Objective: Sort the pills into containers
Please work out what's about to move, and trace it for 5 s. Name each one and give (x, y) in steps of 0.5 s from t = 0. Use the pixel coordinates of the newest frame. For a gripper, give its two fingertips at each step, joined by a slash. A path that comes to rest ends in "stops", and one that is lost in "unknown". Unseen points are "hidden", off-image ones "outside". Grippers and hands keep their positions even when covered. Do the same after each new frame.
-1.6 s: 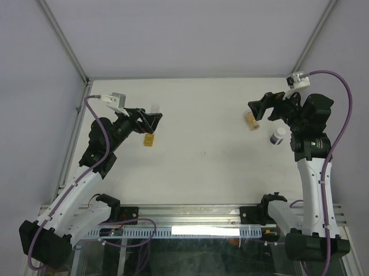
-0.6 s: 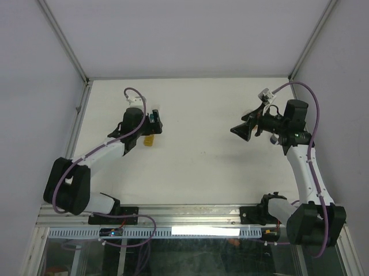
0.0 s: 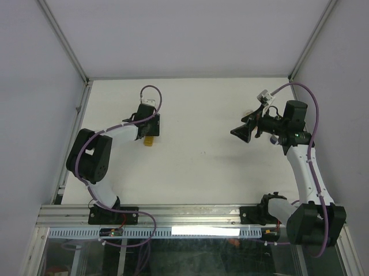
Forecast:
multicolored pill organizer: (152, 125) (171, 137) (190, 148) (202, 156) (202, 160) (202, 160) stops
robot's left gripper: (146, 132)/(157, 132) (158, 135)/(165, 137) (186, 148)/(189, 155) (193, 156)/(193, 164) (194, 154)/(194, 170) (189, 153)/(192, 170) (191, 158)/(193, 168) stops
robot's right gripper: (231, 131)/(241, 119) (231, 132)/(241, 120) (233, 141)/(241, 125) (231, 159)/(232, 138) (223, 172)/(220, 152) (215, 169)/(213, 151) (212, 167)/(211, 153) (210, 165)/(210, 157) (211, 163)/(211, 156) (211, 162)/(212, 154) (211, 151)/(214, 145)

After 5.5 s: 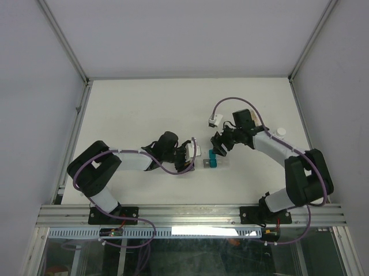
clear bottle of yellow pills: (251, 120) (251, 120) (251, 120) (248, 120) (244, 120) (237, 127) (221, 151) (218, 153) (219, 154) (216, 151) (208, 142)
robot's left gripper: (193, 157)/(195, 169) (193, 143)/(198, 160) (182, 135)/(189, 148) (180, 137)/(187, 147) (190, 152)/(196, 167) (193, 155)/(197, 177) (201, 147)/(208, 164) (211, 151)/(219, 159) (217, 151)/(222, 155) (212, 148)/(216, 155) (200, 137)/(203, 149)
robot's right gripper: (212, 151)/(217, 141) (231, 136)/(241, 125) (245, 125)/(262, 118) (244, 117)/(259, 113) (246, 123)/(253, 122) (237, 131)/(242, 123) (224, 159)/(222, 147) (221, 158)/(220, 147) (223, 159)/(222, 147) (222, 158)/(222, 136) (221, 142)/(224, 124)

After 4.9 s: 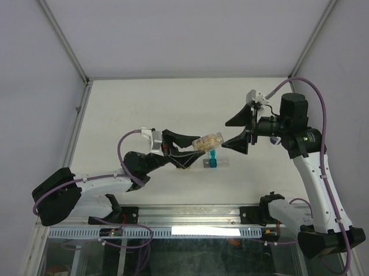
clear bottle of yellow pills: (208, 142) (209, 139) (210, 137) (211, 138) (213, 138) (215, 138) (214, 140) (209, 143) (190, 144) (197, 146) (203, 149)
robot's left gripper: (201, 139)/(204, 150) (203, 135)/(206, 147) (205, 133)/(209, 144) (204, 131)/(209, 146) (196, 129)/(208, 151) (208, 134)/(218, 152) (211, 136)/(216, 146) (209, 144)/(214, 154) (193, 142)/(195, 152) (199, 144)/(202, 155) (204, 147)/(207, 157)
robot's right gripper: (222, 144)/(225, 124) (217, 138)/(216, 127) (212, 139)/(212, 130) (212, 138)/(213, 132) (213, 138)/(216, 132) (212, 139)/(216, 132) (212, 140)/(216, 134) (223, 140)/(230, 125) (223, 140)/(229, 124) (219, 146)/(222, 126) (208, 150)/(211, 137)

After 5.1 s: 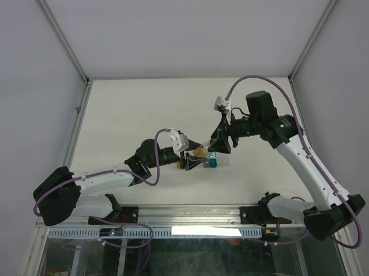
clear bottle of yellow pills: (204, 150) (204, 150) (206, 152) (209, 156) (209, 156) (208, 155) (208, 156) (209, 158) stops
robot's left gripper: (204, 147)/(207, 158) (204, 147)/(207, 158) (204, 148)/(207, 159) (208, 154)/(210, 165) (207, 155)/(209, 165) (207, 153)/(209, 164) (207, 153)/(209, 164) (209, 157)/(210, 168) stops
robot's right gripper: (208, 149)/(211, 138) (209, 149)/(212, 140) (210, 149)/(212, 142) (217, 160)/(214, 148) (216, 165)/(219, 143) (213, 157)/(218, 148) (214, 157)/(216, 151) (220, 163)/(215, 144) (216, 167)/(218, 147) (212, 161)/(216, 149) (214, 158)/(214, 154)

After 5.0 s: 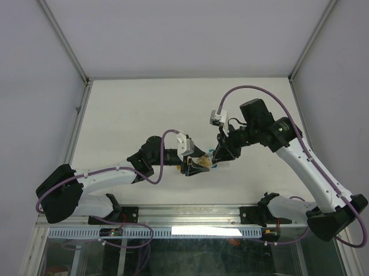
robot's right gripper: (214, 158)/(214, 154) (219, 164)/(215, 155) (221, 169)/(221, 145) (212, 163)/(218, 148) (213, 163)/(218, 150) (216, 160)/(218, 153) (219, 163)/(215, 154) (222, 169)/(219, 143) (213, 163)/(220, 147) (213, 163)/(219, 150) (214, 164)/(218, 153)

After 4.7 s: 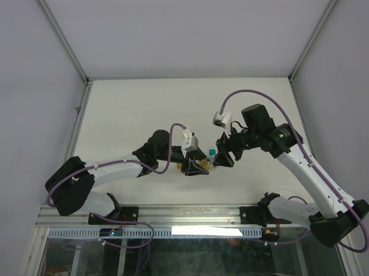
robot's right gripper: (214, 163)/(218, 152) (214, 164)/(218, 154) (215, 164)/(217, 156) (219, 163)/(215, 154) (220, 167)/(215, 156) (222, 172)/(218, 146) (214, 166)/(220, 150) (214, 164)/(219, 152) (215, 162)/(217, 156) (220, 165)/(217, 155) (221, 163)/(216, 155)

